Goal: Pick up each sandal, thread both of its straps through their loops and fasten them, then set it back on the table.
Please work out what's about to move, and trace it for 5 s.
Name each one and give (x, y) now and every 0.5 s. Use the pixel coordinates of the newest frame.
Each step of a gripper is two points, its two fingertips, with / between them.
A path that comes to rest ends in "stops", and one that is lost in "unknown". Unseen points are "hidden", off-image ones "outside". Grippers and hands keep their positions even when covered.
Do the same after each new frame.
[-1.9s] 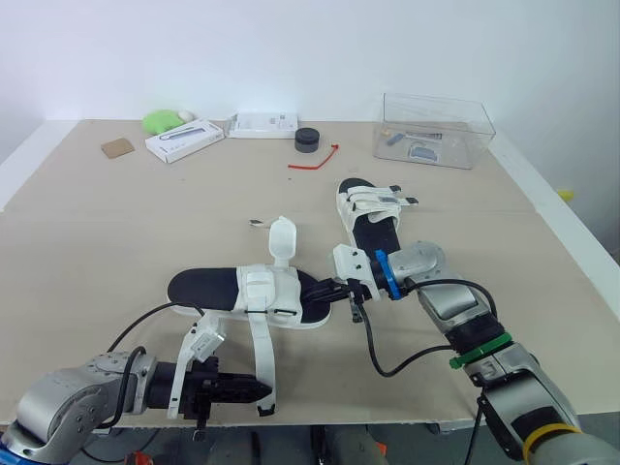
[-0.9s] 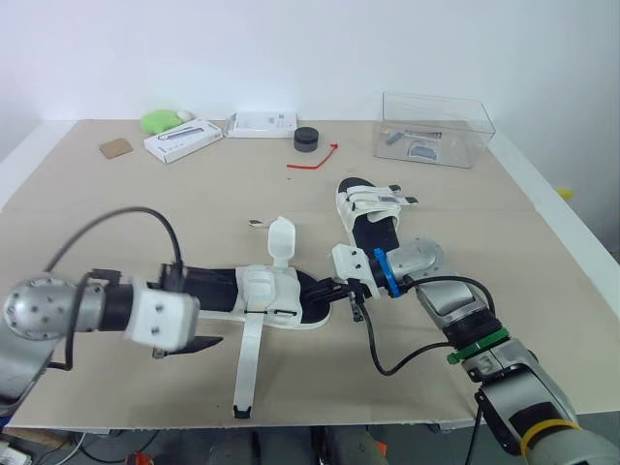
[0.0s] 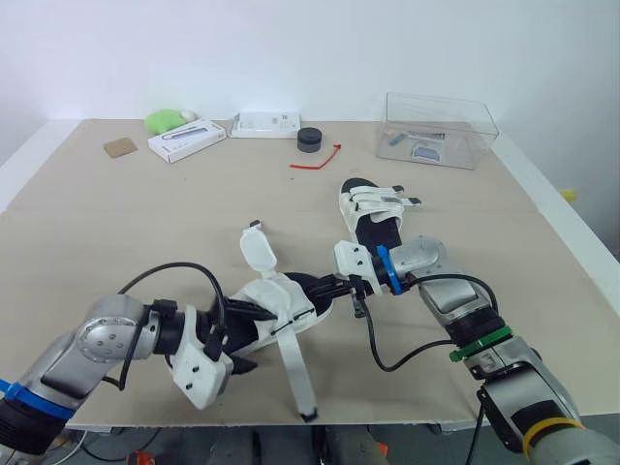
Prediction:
white sandal with black insole: (259, 316) (253, 297) (253, 298) (253, 298) (253, 298) (253, 297) (252, 295) stops
left gripper: (278, 317)/(258, 365) (252, 287)/(245, 332) (266, 314)/(252, 357) (280, 342)/(259, 383) (288, 350)/(274, 375) (296, 357)/(289, 368) (292, 289)/(290, 295) (287, 236)/(290, 239) (275, 242)/(277, 244) (265, 248)/(268, 249) (258, 257)/(265, 260)

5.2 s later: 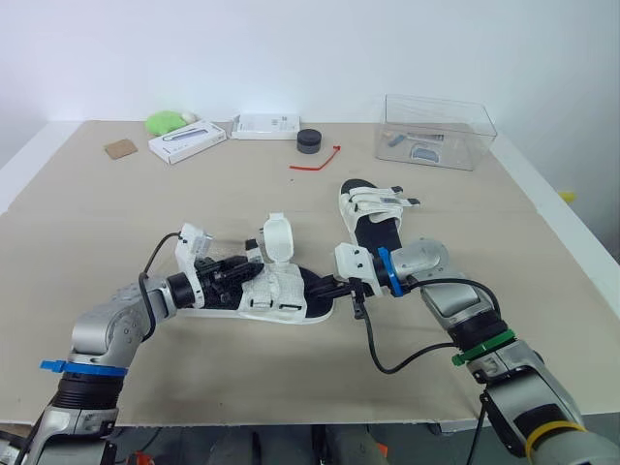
left gripper: (254, 261)/(264, 265) (256, 261)/(264, 263) (258, 261)/(264, 261) (261, 258)/(266, 257) (269, 247)/(276, 245) (277, 235)/(286, 232) (284, 211)/(294, 207) (290, 191)/(300, 188) (292, 208)/(294, 208) (290, 272)/(286, 278) (282, 292)/(284, 306)

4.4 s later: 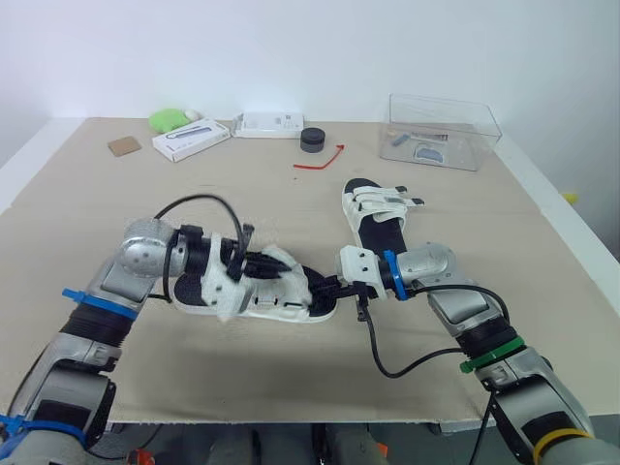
left gripper: (292, 268)/(287, 272) (284, 288)/(285, 300) (276, 308)/(283, 328) (268, 327)/(281, 356) (268, 326)/(280, 353) (268, 324)/(279, 351) (267, 322)/(278, 349) (281, 326)/(292, 355) (294, 323)/(298, 325) (312, 261)/(317, 261) (307, 281)/(311, 282)

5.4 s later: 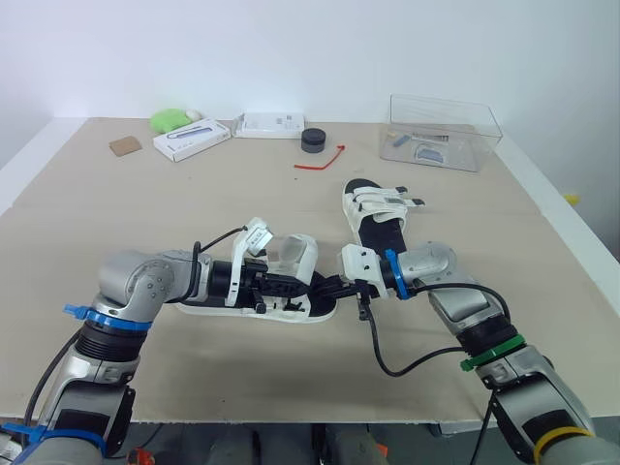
left gripper: (305, 287)/(309, 289) (309, 292)/(313, 294) (305, 281)/(312, 293) (302, 270)/(312, 293) (309, 260)/(318, 284) (312, 269)/(316, 281) (312, 272)/(316, 281) (313, 272)/(317, 281) (308, 274)/(314, 282) (302, 289)/(307, 294) (297, 297)/(301, 304)

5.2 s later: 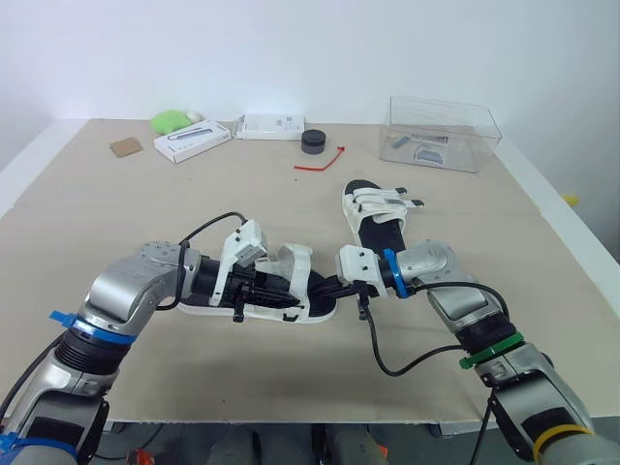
left gripper: (295, 291)/(300, 302) (300, 254)/(312, 278) (299, 276)/(304, 281) (294, 301)/(296, 308) (262, 310)/(260, 347) (264, 316)/(274, 358) (275, 311)/(292, 347) (270, 321)/(282, 354) (260, 344)/(266, 373) (256, 331)/(248, 377) (282, 285)/(258, 320)

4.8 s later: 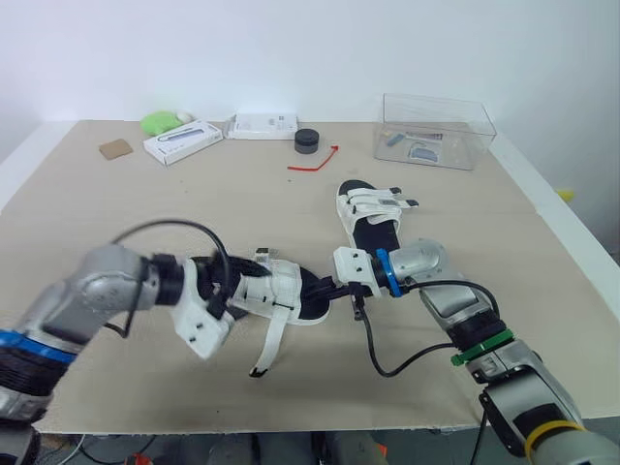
left gripper: (272, 273)/(251, 311) (296, 302)/(269, 333) (307, 328)/(285, 348) (303, 303)/(301, 309) (300, 266)/(304, 268) (298, 259)/(301, 261) (301, 254)/(305, 257) (306, 253)/(310, 257) (310, 249)/(314, 253) (311, 236)/(315, 242) (311, 222)/(316, 231)

